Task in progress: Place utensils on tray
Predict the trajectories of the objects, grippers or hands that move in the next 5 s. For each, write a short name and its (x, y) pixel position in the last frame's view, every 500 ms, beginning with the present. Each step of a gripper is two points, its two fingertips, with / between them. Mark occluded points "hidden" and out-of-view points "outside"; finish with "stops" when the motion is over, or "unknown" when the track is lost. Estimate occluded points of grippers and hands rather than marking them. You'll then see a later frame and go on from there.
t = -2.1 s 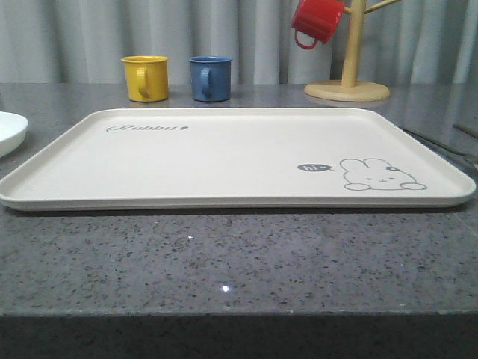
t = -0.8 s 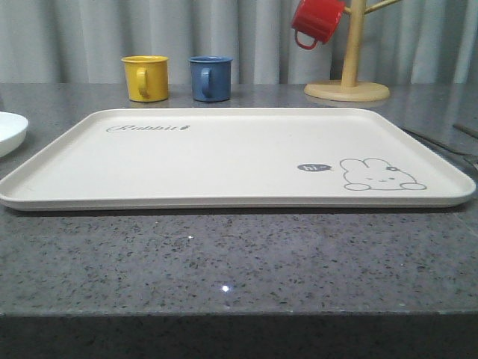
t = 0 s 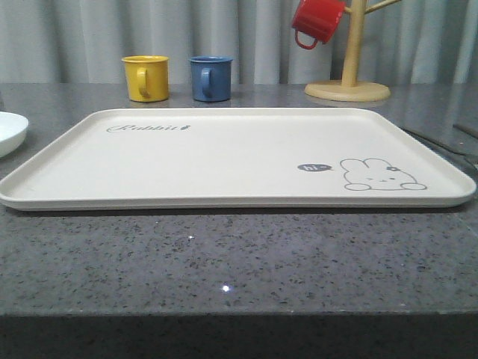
white plate: (10, 133) (10, 133) (10, 133) (10, 133) (10, 133) (10, 133) (8, 116) (6, 89) (73, 115) (139, 141) (151, 149)
robot's left gripper: outside outside outside outside outside outside outside outside (163, 30)/(164, 30) (190, 141)/(191, 142) (201, 113)/(219, 128)

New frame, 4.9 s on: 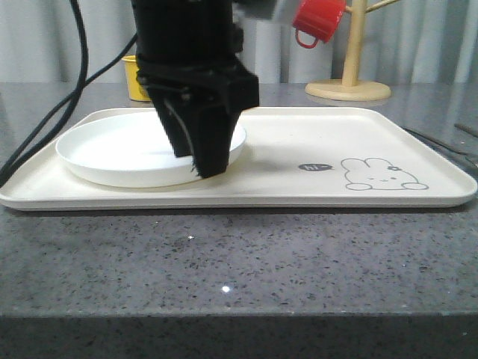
metal fork: (450, 149) (450, 149) (450, 149) (450, 149) (450, 149) (450, 149) (450, 149) (450, 149) (450, 149) (446, 128) (440, 93)
robot's left gripper: (192, 140)/(207, 155) (144, 20)/(147, 22) outside outside outside outside outside outside stops
robot's right gripper: outside outside outside outside outside outside outside outside (448, 133)/outside (450, 144)/(465, 144) (476, 110)/outside

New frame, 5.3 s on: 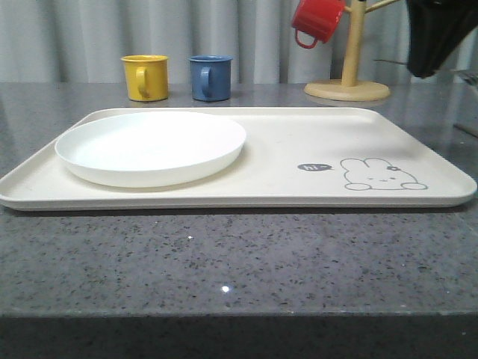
metal fork: (436, 72) (371, 109) (306, 145) (288, 156) stops
pair of metal chopsticks: (468, 131) (468, 131) (468, 131) (468, 131) (468, 131) (468, 131) (469, 129) (468, 111) (414, 89) (350, 141) (349, 147)
robot's right gripper: (427, 66)/(435, 65) (299, 101)/(306, 101) (283, 133)/(290, 134) (275, 134)/(299, 136) (354, 49)/(382, 50) outside outside outside (420, 77)/(436, 79) (347, 133)/(361, 135) (349, 146)/(363, 148)

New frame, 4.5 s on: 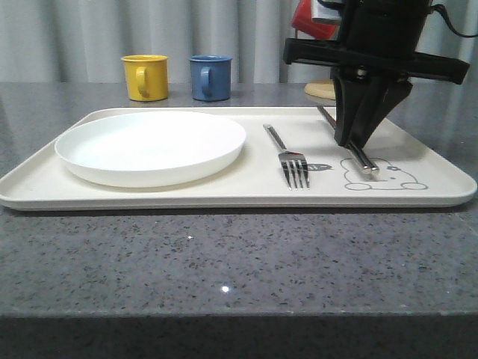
pair of metal chopsticks: (349, 142) (349, 147) (349, 151) stops
metal spoon: hidden hidden hidden hidden hidden hidden (448, 60) (430, 100) (411, 145) (408, 156) (407, 157)
robot's right gripper: (347, 133)/(360, 135) (349, 146)/(364, 148) (355, 73)/(390, 77) outside outside outside outside (406, 64)/(414, 65) (386, 131)/(393, 132) (376, 127)/(403, 130) outside

